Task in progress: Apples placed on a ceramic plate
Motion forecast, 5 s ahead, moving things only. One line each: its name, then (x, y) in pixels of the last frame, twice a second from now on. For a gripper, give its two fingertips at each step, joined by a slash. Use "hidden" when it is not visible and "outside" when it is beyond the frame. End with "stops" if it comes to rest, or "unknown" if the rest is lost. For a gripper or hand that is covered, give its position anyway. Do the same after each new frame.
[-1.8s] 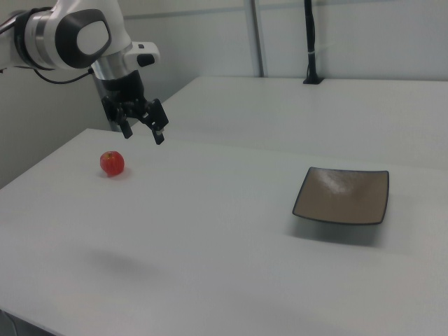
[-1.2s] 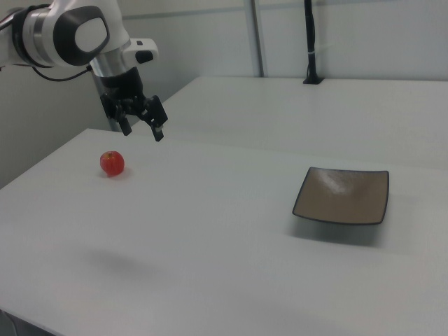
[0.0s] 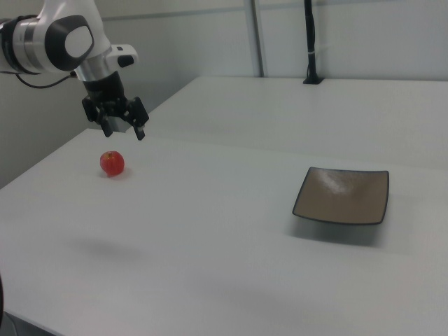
red apple: (112, 163) (112, 163) (112, 163) (112, 163) (112, 163) (112, 163) (112, 163) (115, 163) (126, 151) (152, 129) (201, 126)
gripper: (141, 138)/(112, 135) (129, 121)/(101, 118) (124, 119)/(98, 115) (117, 130)/(92, 127) (122, 142)/(97, 141) (118, 155)/(94, 156) (123, 159)/(100, 162) (124, 159)/(108, 161) (128, 157)/(112, 159) (157, 119)/(141, 121) (200, 105)/(184, 105)

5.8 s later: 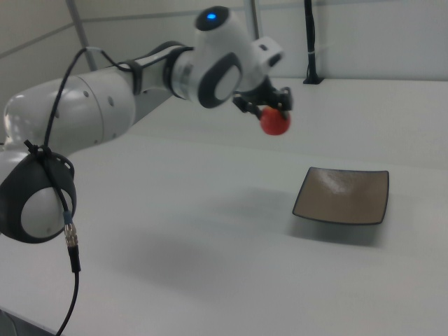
red apple: (275, 120) (318, 139) (337, 161) (346, 180) (345, 188) stops
gripper: (285, 117)/(263, 118) (334, 133)/(308, 134) (357, 161)/(331, 161) (359, 182)/(334, 180) (357, 190)/(333, 187) (355, 188)/(322, 185) (353, 165)/(320, 162) (332, 134)/(295, 129) (259, 150)/(219, 134) (169, 130)/(130, 115) (145, 125)/(113, 118)

